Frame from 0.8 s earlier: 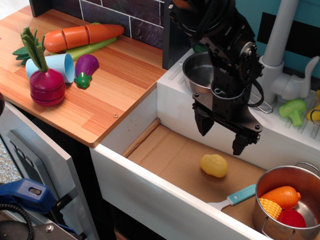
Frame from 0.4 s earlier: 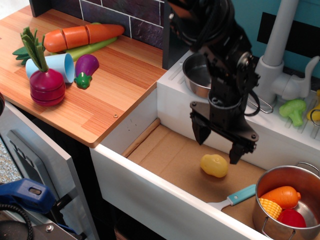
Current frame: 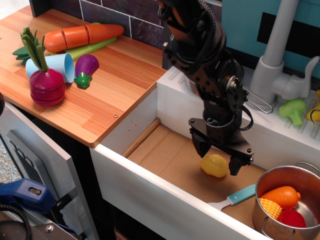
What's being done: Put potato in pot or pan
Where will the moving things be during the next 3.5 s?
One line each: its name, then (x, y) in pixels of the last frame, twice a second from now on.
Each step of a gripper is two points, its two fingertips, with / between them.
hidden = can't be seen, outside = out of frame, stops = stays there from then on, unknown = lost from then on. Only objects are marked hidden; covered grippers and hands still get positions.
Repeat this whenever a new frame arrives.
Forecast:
yellow toy potato: (214, 166) (215, 159) (215, 154) (211, 154) (211, 152) (211, 143) (218, 97) (229, 61)
black robot gripper: (202, 157)/(234, 175) (197, 161)/(226, 178) (197, 160)/(225, 175) (195, 160)/(222, 175) (200, 158)/(220, 169) (196, 149)/(220, 161) (200, 101)/(226, 117) (211, 64)/(236, 80)

